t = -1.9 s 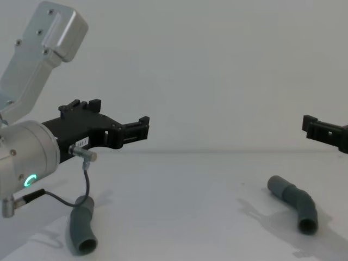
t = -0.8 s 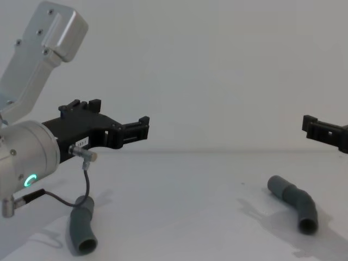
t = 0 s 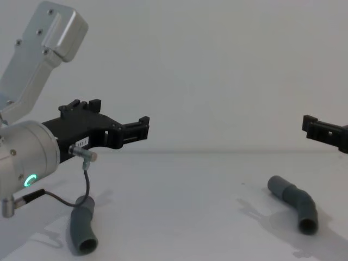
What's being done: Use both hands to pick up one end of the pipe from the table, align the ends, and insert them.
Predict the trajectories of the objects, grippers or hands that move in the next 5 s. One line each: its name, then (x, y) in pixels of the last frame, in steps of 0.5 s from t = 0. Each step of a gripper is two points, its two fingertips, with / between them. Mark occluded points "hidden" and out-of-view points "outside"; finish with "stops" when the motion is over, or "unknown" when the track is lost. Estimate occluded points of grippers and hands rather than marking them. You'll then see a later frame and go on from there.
gray hose with white connector: (82, 223) (82, 223) (82, 223) (82, 223) (82, 223) (82, 223) (82, 223) (82, 223) (83, 223) (90, 223) (93, 224)
left gripper: (145, 126)/(96, 107) (145, 128)/(96, 110) (138, 140)/(88, 127) (132, 163)/(81, 155) (127, 180)/(75, 176) (122, 189)/(70, 187) (121, 197)/(69, 195) (122, 203)/(71, 201) (125, 205)/(75, 204) (123, 209)/(78, 207) (117, 212)/(85, 210)

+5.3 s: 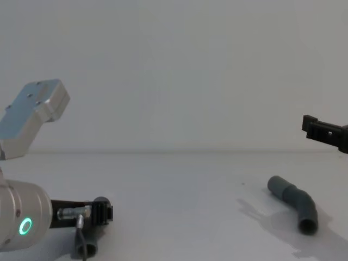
right gripper: (307, 123)/(347, 114) (307, 123)/(347, 114) (305, 123)/(347, 114) (301, 123)/(347, 115) (295, 141)/(342, 132) (291, 154)/(336, 147) (287, 165)/(330, 157) (284, 175)/(326, 167) (285, 183)/(326, 175) (283, 187)/(324, 178) (282, 191)/(322, 181)

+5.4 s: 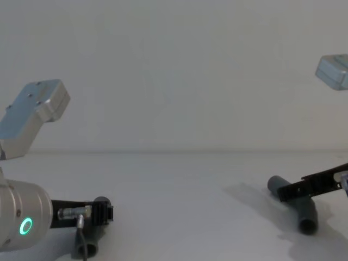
gray hose with white connector: (92, 226) (92, 226) (92, 226) (92, 226) (92, 226) (92, 226) (92, 226) (94, 226) (104, 216) (119, 200) (131, 192)
left gripper: (110, 213)/(92, 212) (110, 213)/(92, 212) (110, 213)/(92, 212) (110, 213)/(92, 212) (110, 213)/(92, 212) (110, 213)/(92, 212) (110, 213)/(92, 212) (112, 213)/(94, 211) (123, 205)/(105, 203) (138, 192)/(120, 189) (149, 187)/(133, 182)
right gripper: (281, 195)/(321, 184) (280, 199)/(319, 187) (279, 203)/(317, 191) (278, 206)/(315, 194) (285, 205)/(308, 196) (291, 203)/(303, 196) (293, 203)/(302, 196) (292, 203)/(301, 197) (289, 204)/(299, 197) (285, 204)/(296, 196) (284, 204)/(294, 196)

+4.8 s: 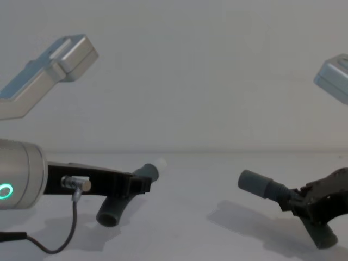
gray hose with white connector: (128, 191) (135, 195) (142, 199) (150, 204) (156, 212) (160, 217) (162, 218) (164, 218) (171, 214) (175, 214) (177, 219)
gray corrugated hose: (291, 202) (292, 204) (294, 206) (295, 212) (295, 210) (297, 210) (302, 213) (306, 215) (304, 213) stops
left gripper: (147, 185)/(130, 181) (154, 191)/(138, 184) (160, 196)/(145, 188) (169, 202)/(154, 192) (175, 211)/(162, 199) (179, 216)/(167, 204) (181, 218)/(168, 205) (183, 218)/(171, 205) (190, 214)/(178, 202) (194, 214)/(182, 203) (197, 220)/(185, 208)
right gripper: (283, 203)/(294, 196) (285, 206)/(295, 197) (287, 208)/(297, 198) (290, 215)/(299, 203) (291, 214)/(299, 202) (294, 215)/(302, 202) (301, 219)/(309, 205) (307, 222)/(314, 208) (307, 219)/(313, 205) stops

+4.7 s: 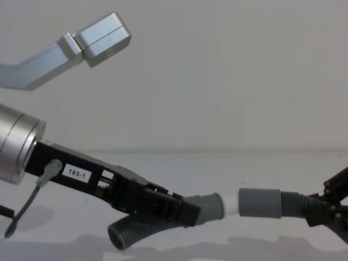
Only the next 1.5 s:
gray hose with white connector: (176, 216) (177, 221) stops
left gripper: (195, 216)/(183, 204) (197, 223)/(185, 210) stops

